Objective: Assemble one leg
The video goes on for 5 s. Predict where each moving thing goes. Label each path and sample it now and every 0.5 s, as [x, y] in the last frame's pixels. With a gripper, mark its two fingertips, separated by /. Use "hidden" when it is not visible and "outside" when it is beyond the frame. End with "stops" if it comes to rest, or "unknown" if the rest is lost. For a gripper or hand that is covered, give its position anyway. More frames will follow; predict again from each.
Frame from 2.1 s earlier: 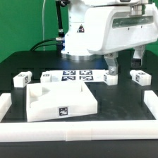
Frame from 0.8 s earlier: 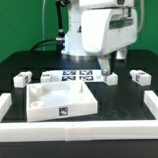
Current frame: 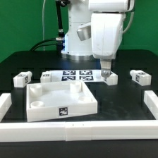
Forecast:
white square tabletop: [61, 100] [61, 100] [61, 100] [61, 100] [61, 100] [62, 100] [65, 101] [67, 101] [85, 104] [114, 107] [119, 107]
gripper: [105, 76]/[105, 68] [77, 77]/[74, 68] [75, 77]/[73, 68] [58, 80]/[56, 70] [59, 90]/[57, 79] [60, 91]/[59, 83] [60, 87]/[59, 86] [63, 88]/[63, 86] [98, 92]/[97, 91] [118, 95]/[118, 93] [120, 98]/[117, 91]

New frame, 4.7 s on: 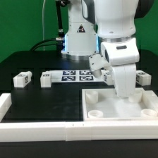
gripper: [119, 95]/[118, 93] [121, 100]/[117, 89] [121, 101]/[116, 88] [121, 82]/[120, 73] [121, 76]/[123, 68] [118, 72]/[133, 66] [133, 72]/[152, 68] [132, 73]/[151, 69] [131, 73]/[150, 70] [130, 75]/[149, 71] [133, 78]/[149, 74]

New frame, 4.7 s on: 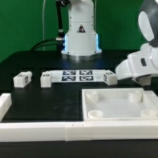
white table leg with tags: [141, 78] [141, 77] [141, 77] [142, 72] [142, 63] [141, 54] [134, 54] [138, 60] [144, 66] [156, 75] [157, 79]
gripper: [131, 77]/[150, 73] [136, 77]/[145, 75] [137, 77]/[145, 75] [136, 58]/[144, 57] [139, 58]/[148, 57] [134, 53]/[143, 52] [128, 53]/[138, 51] [131, 61]/[141, 59] [138, 69]/[149, 66] [152, 76]/outside [153, 80]/outside

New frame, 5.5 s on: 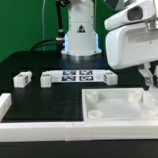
white table leg with tags: [157, 84] [155, 90] [152, 96] [149, 96] [148, 97] [149, 97] [149, 97] [149, 97] [149, 97] [150, 96] [150, 95]
gripper: [153, 85]/outside [148, 90]/outside [145, 96]/[156, 93] [141, 97]/[152, 94] [134, 99]/[157, 93] [134, 94]/outside [139, 90]/outside [138, 93]/outside [140, 93]/outside [146, 90]/[157, 85] [146, 90]/outside

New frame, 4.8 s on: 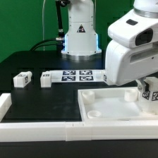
white square tabletop: [117, 107] [116, 106] [116, 106] [117, 106] [117, 106] [118, 107] [118, 107] [118, 105] [118, 104] [114, 104] [113, 104]
white table leg with tags: [150, 96] [149, 95] [150, 95] [150, 95] [151, 96] [152, 97] [152, 97] [150, 96] [147, 94] [140, 94] [140, 95]
gripper: [146, 90]/[157, 85] [142, 89]/[157, 87] [146, 86]/outside [144, 84]/outside [144, 90]/outside [144, 98]/outside [149, 100]/outside [151, 97]/[157, 88] [147, 96]/[153, 88] [132, 95]/[145, 91] [132, 94]/[147, 93]

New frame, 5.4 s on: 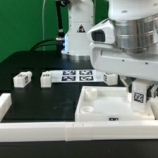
white square tabletop: [114, 105] [117, 106] [119, 107] [119, 107] [119, 107] [119, 107] [119, 107] [120, 108] stops
white table leg with tags: [141, 96] [145, 97] [150, 98] [150, 98] [150, 98] [149, 98] [148, 98] [149, 99] [150, 99] stops
gripper: [136, 93]/[149, 96] [146, 92]/[155, 98] [150, 91]/outside [143, 90]/outside [139, 99]/outside [139, 101]/outside [143, 100]/[157, 98] [141, 100]/[156, 100] [140, 99]/[151, 104] [143, 96]/[150, 104] [139, 93]/outside

